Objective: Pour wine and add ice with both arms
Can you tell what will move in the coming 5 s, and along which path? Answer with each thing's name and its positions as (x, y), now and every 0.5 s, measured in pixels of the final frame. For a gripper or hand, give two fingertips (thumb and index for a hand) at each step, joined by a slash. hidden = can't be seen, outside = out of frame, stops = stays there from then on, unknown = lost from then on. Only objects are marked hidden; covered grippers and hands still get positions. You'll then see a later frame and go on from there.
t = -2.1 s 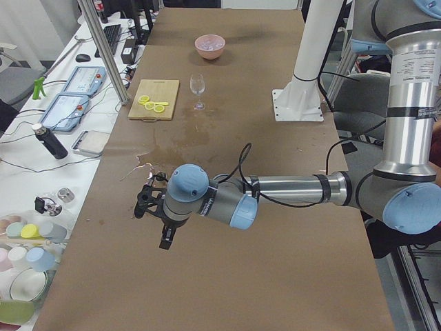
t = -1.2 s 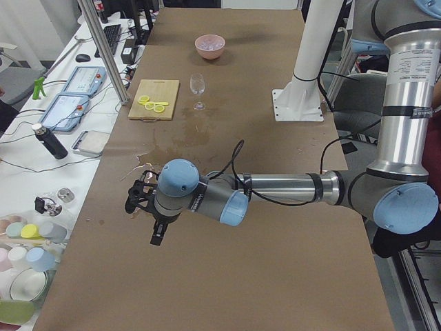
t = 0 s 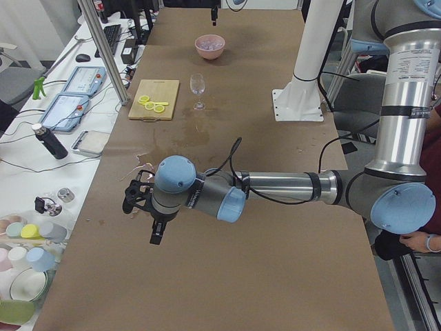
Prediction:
hand on the right: (401, 236)/(400, 241) (402, 235)/(400, 240) (402, 235)/(401, 239) (404, 213)/(401, 216) (406, 165)/(400, 166) (405, 165)/(399, 169) (403, 165)/(399, 172) (389, 179)/(385, 187) (364, 205)/(360, 211) (357, 207)/(355, 216) (356, 203)/(356, 214)
robot's left gripper: (155, 238)/(163, 211) (156, 232)/(164, 208) (164, 224)/(170, 200) (166, 206)/(171, 183) (164, 196)/(169, 176) (164, 187)/(169, 168) (163, 187)/(167, 169) (159, 192)/(162, 174) (159, 189)/(163, 171) (161, 190)/(164, 172) (161, 192)/(164, 174)
robot's right gripper: (214, 28)/(216, 21) (211, 33)/(213, 26) (210, 34)/(212, 27) (210, 36)/(212, 29) (211, 40)/(213, 33) (212, 42)/(213, 35) (213, 45)/(214, 38) (207, 49)/(209, 42) (207, 49)/(209, 43) (209, 49)/(211, 43) (211, 51)/(213, 45)

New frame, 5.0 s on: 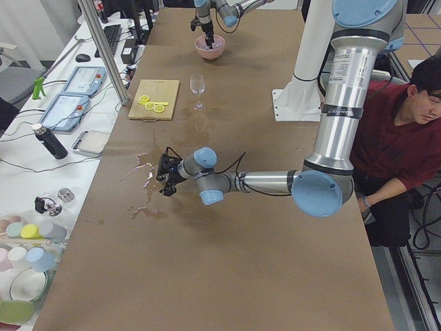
ice cube: (211, 47) (212, 48) (212, 48) (212, 48) (211, 48) (211, 48) (211, 48) (209, 45) (207, 41) (204, 37) (203, 35)
hand on the right: (356, 203)/(356, 214) (358, 203)/(357, 211) (360, 205)/(358, 210) (361, 211)/(361, 218) stops
robot's left gripper: (161, 192)/(164, 174) (161, 192)/(164, 174) (161, 192)/(164, 175) (161, 191)/(164, 175) (161, 193)/(164, 177) (161, 193)/(163, 178) (161, 191)/(164, 178) (161, 190)/(163, 180) (161, 191)/(163, 182) stops
robot's right gripper: (211, 51)/(213, 45) (213, 52)/(214, 46) (213, 51)/(214, 48) (213, 51)/(213, 48) (212, 51)/(213, 47) (212, 50)/(213, 47) (212, 50)/(213, 48) (211, 50)/(211, 47) (208, 45)/(208, 42) (204, 39)/(205, 36) (201, 34)/(203, 32)

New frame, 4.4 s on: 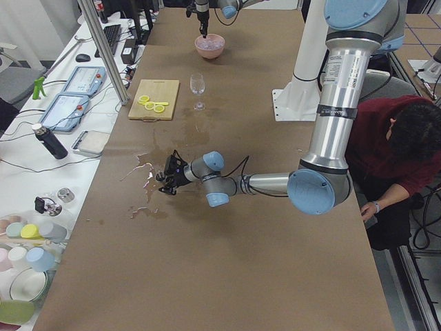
steel jigger: (161, 181) (161, 181) (160, 180) (159, 179) (155, 165) (152, 140) (157, 124) (161, 108) (167, 95) (173, 88) (180, 81)
ice cube: (205, 38) (203, 35) (202, 32) (201, 30) (200, 28) stops
robot's left gripper: (160, 191)/(162, 183) (160, 190)/(161, 183) (160, 187)/(161, 184) (159, 185)/(160, 181) (155, 170)/(157, 167) (151, 145)/(152, 141) (154, 126)/(155, 123) (159, 115)/(161, 112) (164, 98)/(166, 96) (169, 88)/(172, 87) (178, 81)/(181, 81)
robot's right gripper: (205, 40)/(206, 38) (202, 35)/(203, 32) (201, 33)/(202, 31) (201, 32)/(202, 29) (200, 30)/(201, 28) stops

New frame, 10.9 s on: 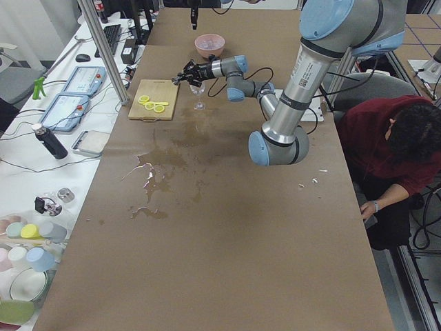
steel jigger: (184, 76) (183, 72) (182, 69) (171, 80) (163, 96) (161, 118) (158, 139) (157, 156) (156, 172) (155, 178) (156, 180)
ice cube: (194, 29) (192, 32) (189, 36) (188, 43) (190, 52) (193, 60) (196, 68) (196, 72) (196, 76) (196, 77) (197, 84)
robot's left gripper: (177, 76)/(179, 80) (180, 75)/(182, 79) (176, 68)/(178, 71) (165, 80)/(168, 83) (154, 99)/(157, 99) (151, 120)/(154, 120) (156, 145)/(159, 142) (155, 168)/(157, 165) (153, 178)/(156, 174) (153, 184)/(155, 180) (155, 187)/(157, 184)
robot's right gripper: (194, 32)/(195, 29) (192, 36)/(193, 33) (189, 38)/(189, 36) (187, 46)/(188, 43) (188, 55)/(189, 52) (191, 63)/(192, 60) (196, 70)/(196, 67) (197, 74)/(198, 70) (195, 78)/(195, 74) (195, 78)/(195, 75) (194, 79)/(195, 70)

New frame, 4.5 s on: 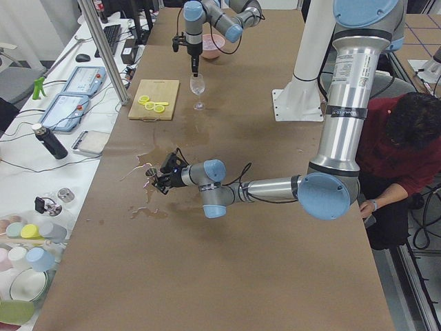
ice cube: (196, 77) (197, 85) (198, 92) stops
hand on the right: (360, 206)/(362, 218) (360, 206)/(362, 218) (360, 206)/(362, 218) (360, 206)/(362, 218) (360, 206)/(362, 219) (361, 210)/(363, 221) (361, 213)/(364, 222) (361, 214)/(364, 223) (391, 184)/(393, 187) (422, 153)/(424, 149) (433, 142)/(435, 136)
robot's left gripper: (153, 185)/(155, 181) (155, 187)/(157, 183) (159, 187)/(160, 184) (159, 186)/(161, 182) (159, 186)/(161, 181) (159, 185)/(161, 180) (157, 184)/(161, 177) (157, 187)/(163, 173) (162, 196)/(170, 179) (160, 200)/(167, 181) (145, 205)/(153, 184)
robot's right gripper: (195, 78)/(195, 75) (193, 79)/(194, 70) (184, 64)/(186, 55) (184, 38)/(185, 30) (188, 21)/(188, 13) (190, 10)/(191, 3) (192, 9)/(194, 2) (197, 10)/(199, 4) (203, 8)/(205, 2) (210, 6)/(213, 0) (218, 6)/(220, 0)

